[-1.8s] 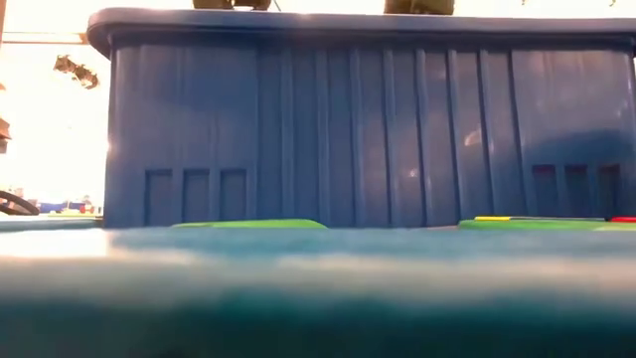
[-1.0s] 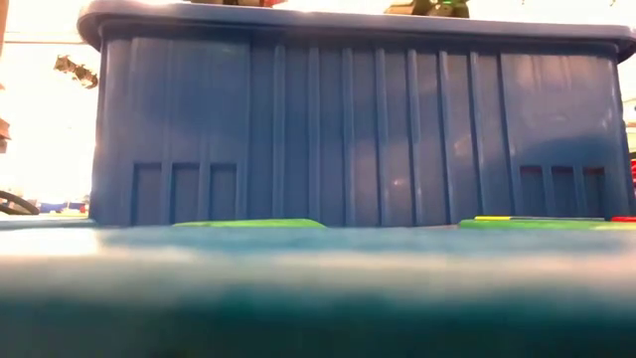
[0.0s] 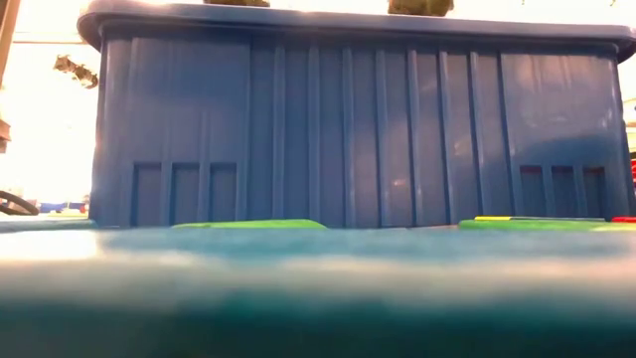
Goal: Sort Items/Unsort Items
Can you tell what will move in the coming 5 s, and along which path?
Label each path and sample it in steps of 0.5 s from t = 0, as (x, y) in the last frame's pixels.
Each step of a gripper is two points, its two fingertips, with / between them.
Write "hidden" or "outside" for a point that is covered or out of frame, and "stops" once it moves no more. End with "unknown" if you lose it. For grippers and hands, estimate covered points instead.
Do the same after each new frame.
blue plastic bin: (358, 122) (358, 122) (358, 122) (359, 123) (362, 124) (366, 129) (371, 135) (362, 141) (354, 146) (383, 148) (396, 146)
robot's left gripper: (236, 79)/(237, 76) (211, 35)/(211, 35) (191, 41)/(192, 41) (170, 104)/(184, 95) (183, 125)/(201, 116) (194, 128)/(208, 120) (198, 119)/(211, 111) (203, 116)/(216, 108) (205, 118)/(219, 108) (223, 101)/(238, 88) (228, 63)/(240, 52)
robot's right gripper: (397, 68)/(402, 74) (458, 93)/(459, 93) (467, 99)/(469, 99) (458, 88)/(474, 95) (461, 131)/(482, 137) (452, 133)/(467, 138) (428, 107)/(441, 113) (402, 115)/(413, 120) (377, 115)/(388, 120) (368, 82)/(377, 90) (372, 46)/(374, 48)

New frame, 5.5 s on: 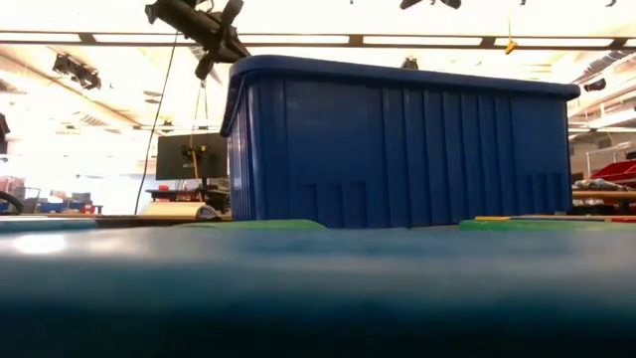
blue plastic bin: (396, 146) (396, 146) (396, 146) (396, 146) (393, 147) (385, 151) (384, 153) (384, 154) (377, 155) (365, 156) (354, 157)
robot's left gripper: (254, 64)/(256, 60) (259, 84)/(259, 84) (254, 113)/(254, 112) (237, 128)/(237, 128) (234, 153)/(234, 153) (224, 141)/(224, 141) (231, 96)/(231, 96) (252, 130)/(252, 130) (257, 135)/(257, 135) (248, 124)/(248, 124) (261, 100)/(261, 100)
robot's right gripper: (403, 11)/(403, 12) outside (434, 17)/(434, 17) (466, 69)/(466, 69) (467, 86)/(467, 86) (449, 107)/(449, 107) (453, 102)/(453, 102) (453, 102)/(453, 102) (457, 105)/(457, 105) (455, 109)/(455, 109) (451, 94)/(451, 94)

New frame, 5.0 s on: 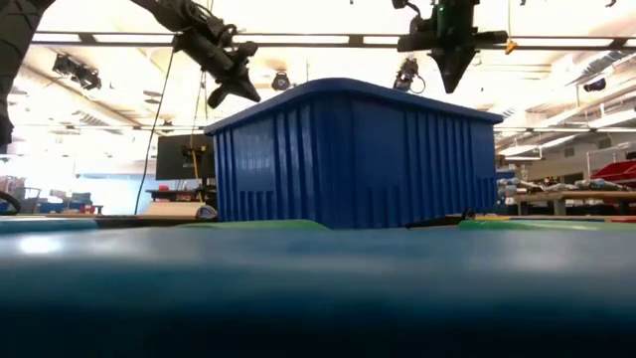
blue plastic bin: (354, 157) (354, 157) (358, 154) (348, 153) (329, 149) (307, 155) (308, 155) (336, 155) (381, 155) (389, 155) (389, 155)
robot's left gripper: (261, 100)/(261, 100) (240, 139)/(240, 139) (249, 138)/(249, 138) (253, 135)/(253, 135) (245, 117)/(246, 117) (260, 91)/(260, 91) (224, 108)/(224, 108) (224, 138)/(224, 138) (251, 115)/(251, 115) (235, 42)/(235, 42) outside
robot's right gripper: (451, 94)/(451, 94) (466, 96)/(466, 96) (485, 118)/(485, 118) (481, 123)/(481, 123) (458, 128)/(458, 128) (425, 122)/(425, 122) (437, 126)/(437, 126) (421, 129)/(421, 130) (411, 110)/(411, 110) (391, 42)/(392, 42) outside

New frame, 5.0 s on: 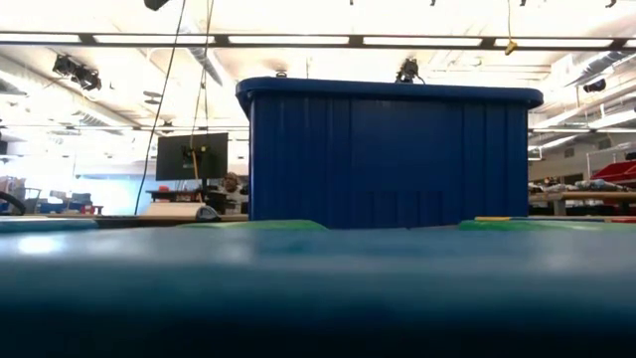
green block: (547, 226) (547, 226) (547, 226) (547, 226) (541, 226) (515, 226) (505, 226) stops
robot's right gripper: outside outside (445, 119)/(458, 139) (434, 188)/(458, 215) (414, 206)/(438, 239) (400, 210)/(401, 212) (371, 198)/(398, 227) (356, 204)/(388, 238) (325, 201)/(353, 238) (337, 135)/(361, 162) (353, 146)/(358, 153)

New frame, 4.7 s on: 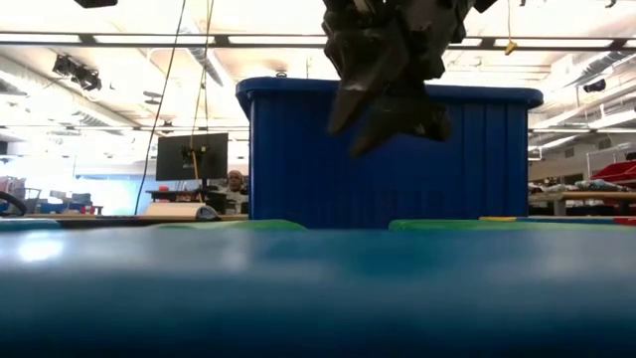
teal block: (318, 292) (318, 292) (318, 292) (318, 292) (318, 292) (318, 292) (318, 292) (318, 292) (324, 292) (338, 292) (352, 292)
green block: (505, 226) (505, 226) (505, 226) (505, 226) (505, 226) (511, 226) (542, 225) (573, 225) (591, 225) stops
robot's left gripper: outside outside (100, 22)/(100, 22) (169, 30)/(169, 30) (167, 60)/(167, 60) (131, 131)/(131, 131) (137, 246)/(137, 246) (186, 285)/(186, 285) (191, 286)/(191, 286) stops
robot's right gripper: (339, 128)/(355, 150) (361, 144)/(363, 147) (353, 123)/(356, 129) (339, 116)/(345, 128) (340, 116)/(346, 127) (356, 161)/(360, 169) (350, 184)/(369, 209) (376, 217)/(399, 240) (385, 243)/(408, 263) (360, 221)/(379, 247) (343, 172)/(359, 206)

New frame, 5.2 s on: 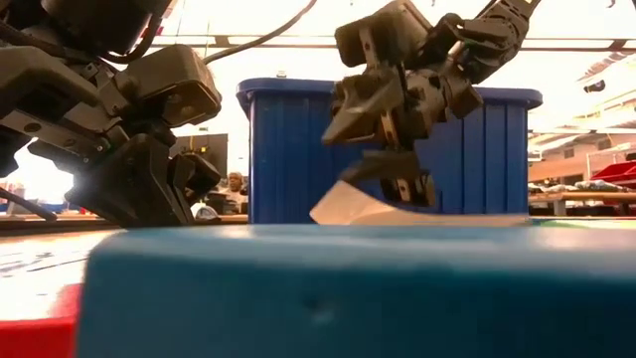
green block: (591, 225) (604, 225) (613, 225) stops
paper sheet with ragged edge: (397, 212) (360, 219) hidden hidden hidden hidden hidden hidden hidden hidden (268, 99)
robot's left gripper: (196, 288)/(196, 288) (203, 286)/(203, 286) (245, 270)/(245, 270) (254, 255)/(254, 255) (222, 151)/(222, 151) (30, 144)/(30, 144) outside outside outside (31, 241)/(31, 241) (98, 213)/(98, 213)
robot's right gripper: (332, 130)/(343, 170) (352, 187)/(359, 204) (338, 176)/(339, 181) (379, 180)/(385, 190) (385, 200)/(385, 200) (397, 219)/(397, 219) (396, 224)/(396, 224) (394, 231)/(394, 231) (388, 258)/(388, 258) (366, 243)/(366, 243) (361, 236)/(362, 237)

